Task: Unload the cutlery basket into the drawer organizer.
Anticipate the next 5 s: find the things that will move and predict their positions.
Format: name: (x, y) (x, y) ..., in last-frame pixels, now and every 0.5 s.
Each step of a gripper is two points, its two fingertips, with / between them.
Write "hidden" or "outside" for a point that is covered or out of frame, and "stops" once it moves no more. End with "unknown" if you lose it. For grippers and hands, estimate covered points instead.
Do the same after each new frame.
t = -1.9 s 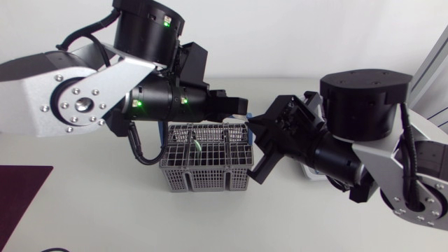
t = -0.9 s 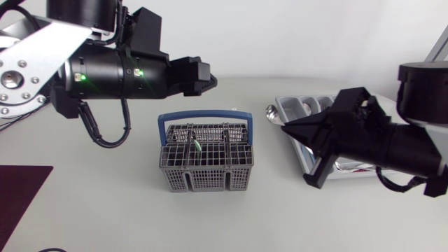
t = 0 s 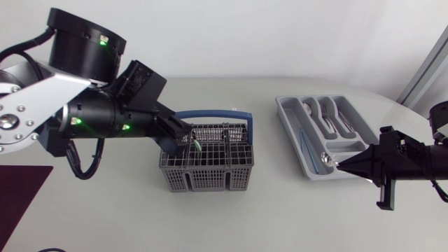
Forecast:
metal teaspoon: (344, 167) (356, 162) stops
light green spoon: (199, 153) (199, 153) (199, 153) (199, 153) (199, 153) (199, 153) hidden hidden hidden hidden (193, 138)
robot's left gripper: (175, 120)/(195, 138) (191, 129)/(202, 155) (201, 140)/(204, 172) (200, 141)/(197, 178) (196, 139)/(185, 176) (198, 141)/(182, 172) (200, 140)/(186, 160) (200, 144)/(192, 154) (197, 148)/(195, 151) (196, 144)/(195, 146) (190, 132)/(189, 134)
robot's right gripper: (336, 168)/(336, 168) (352, 159)/(352, 159) (355, 168)/(354, 160) (355, 163)/(356, 136) (344, 184)/(345, 149) (321, 201)/(325, 161) (301, 219)/(306, 175) (293, 225)/(298, 180) (289, 223)/(295, 178) (286, 227)/(291, 182) (278, 227)/(284, 180)

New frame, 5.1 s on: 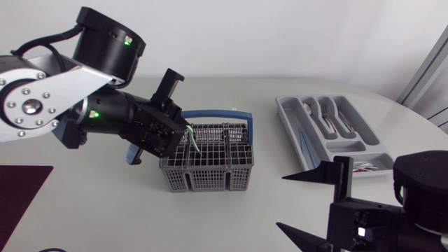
light green spoon: (193, 138) (194, 133) (196, 127) (213, 129) (230, 130) (246, 132) (249, 130) (249, 130) (250, 135) (290, 138) (323, 146)
robot's left gripper: (188, 131)/(186, 133) (181, 121)/(180, 123) (182, 118)/(181, 121) (222, 114)/(223, 117) (230, 127)/(231, 128) (227, 129)/(229, 131) (229, 128)/(231, 129) (229, 128)/(231, 129) (218, 120)/(232, 131) (183, 80)/(212, 96) (158, 80)/(187, 98)
robot's right gripper: (276, 227)/(283, 179) (272, 222)/(282, 172) (266, 193)/(284, 148) (260, 161)/(285, 125) (251, 146)/(269, 119) (244, 139)/(252, 125) (242, 135)/(248, 125) (244, 131)/(247, 128) (244, 136)/(245, 133) (281, 141)/(282, 139) (330, 161)/(331, 159)

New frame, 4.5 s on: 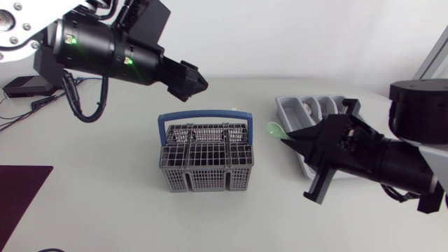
light green spoon: (290, 138) (323, 146) (356, 154) (361, 159) (359, 162) (359, 162) (359, 162) hidden hidden hidden hidden
robot's left gripper: (183, 80)/(212, 96) (158, 80)/(187, 98) (148, 93)/(176, 110) (142, 100)/(170, 117) (137, 101)/(166, 118) (120, 104)/(150, 121) (108, 119)/(139, 136) (113, 146)/(140, 162) (136, 163)/(158, 181) (142, 151)/(164, 169) (136, 147)/(159, 163)
robot's right gripper: (281, 141)/(282, 139) (330, 161)/(331, 159) (353, 156)/(353, 155) (353, 163)/(353, 162) (355, 169)/(354, 150) (345, 159)/(348, 128) (296, 168)/(303, 134) (265, 168)/(276, 135) (256, 174)/(266, 143) (249, 165)/(260, 136) (249, 160)/(260, 132)

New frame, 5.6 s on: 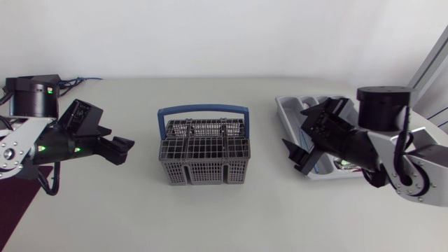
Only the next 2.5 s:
robot's left gripper: (113, 136)/(139, 150) (104, 135)/(132, 148) (84, 137)/(117, 145) (63, 140)/(101, 146) (59, 151)/(97, 154) (58, 156)/(97, 159)
robot's right gripper: (282, 142)/(302, 113) (318, 121)/(352, 101) (339, 120)/(382, 106) (360, 127)/(409, 118) (356, 146)/(400, 143) (353, 155)/(393, 154)

